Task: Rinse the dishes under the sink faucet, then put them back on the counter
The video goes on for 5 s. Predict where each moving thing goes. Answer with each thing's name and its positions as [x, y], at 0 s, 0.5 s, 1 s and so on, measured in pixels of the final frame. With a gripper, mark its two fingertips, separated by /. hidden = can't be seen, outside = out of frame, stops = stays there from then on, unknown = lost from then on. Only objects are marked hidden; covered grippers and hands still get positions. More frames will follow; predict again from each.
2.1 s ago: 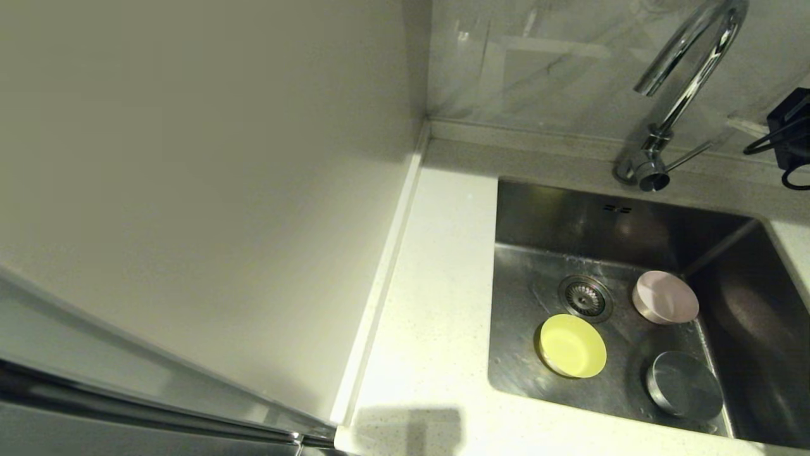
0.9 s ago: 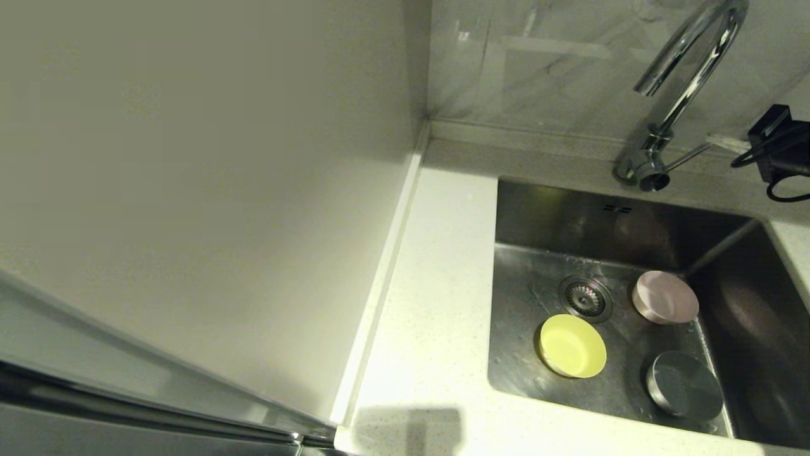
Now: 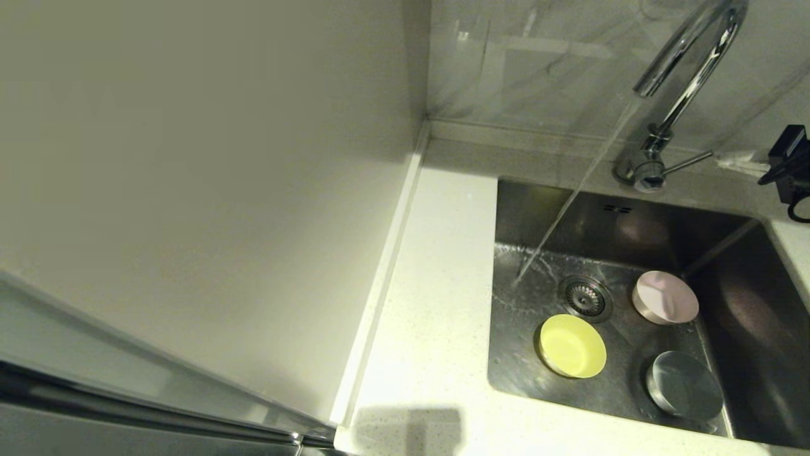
robot's right gripper: [728, 166]/[729, 167] [749, 187]/[750, 188] outside outside outside outside outside outside outside stops

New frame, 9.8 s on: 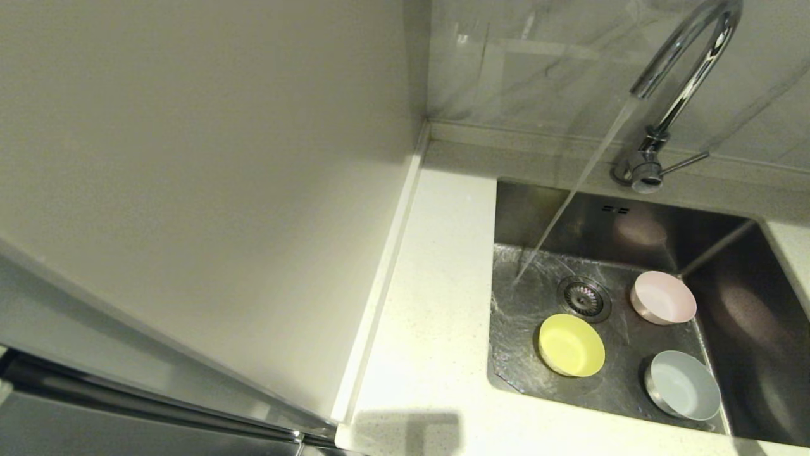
robot's right gripper: outside outside [757, 259]/[758, 260] [725, 222]/[726, 223] [731, 206]/[732, 207] [718, 182]/[720, 183] [697, 193]/[698, 194] [690, 187]/[692, 187] [690, 185]/[691, 186] [687, 179]/[688, 179] [679, 173]/[680, 174]

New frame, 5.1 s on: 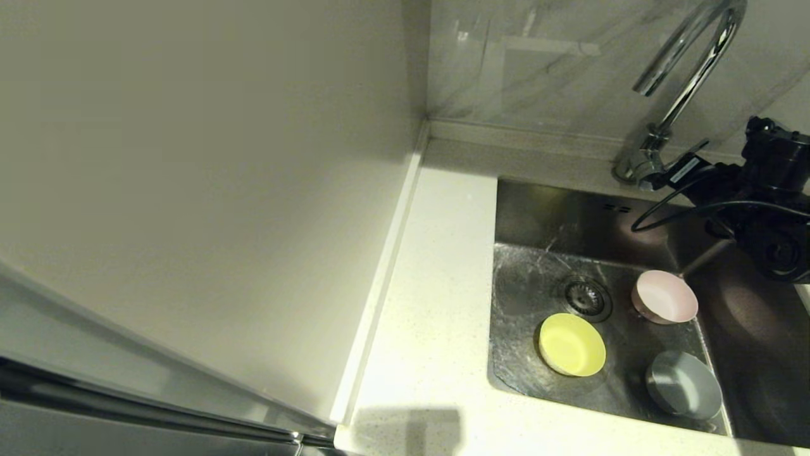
robot's right gripper: [678, 170]/[679, 171] [678, 165]/[680, 166] [721, 191]/[723, 192] [796, 237]/[798, 238] [763, 291]/[765, 291] [686, 310]/[697, 308] [634, 304]/[675, 303] [628, 300]/[676, 301] [625, 288]/[676, 292] stops

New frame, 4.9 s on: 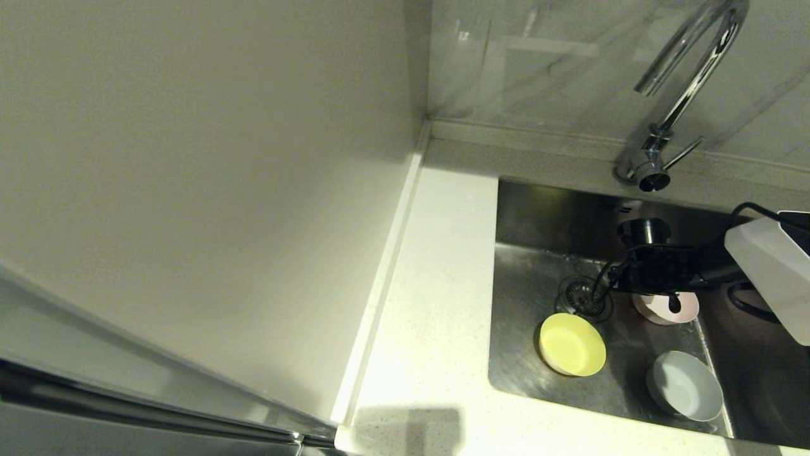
pink bowl: [664, 298] [665, 298] [675, 296] [694, 293] [729, 281] [769, 266] [773, 267] [757, 275] hidden hidden hidden
robot's right gripper: [623, 286]/[672, 290] [632, 290]/[665, 292] [649, 293]/[650, 293] [663, 285]/[664, 285] [708, 280]/[710, 280] [760, 240]/[762, 240] [798, 226]/[798, 228] [794, 226]/[793, 228] outside outside outside

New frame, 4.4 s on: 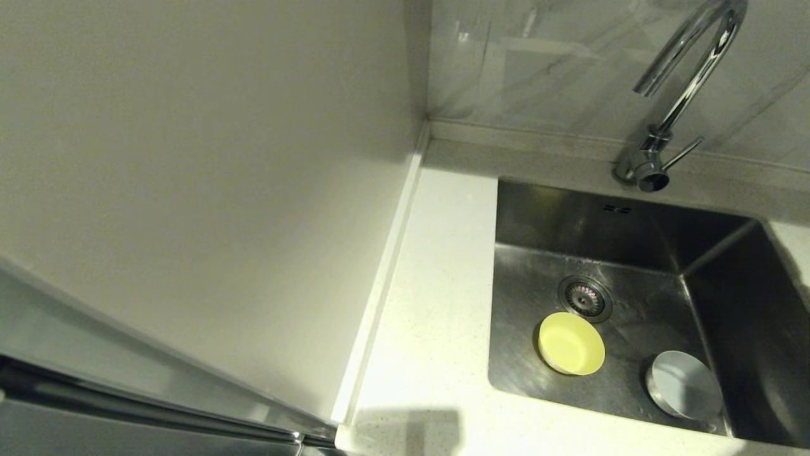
robot's right gripper: outside outside outside outside [807, 190]/[809, 190] [804, 199]/[806, 199] outside outside [798, 227]/outside outside [743, 284]/outside

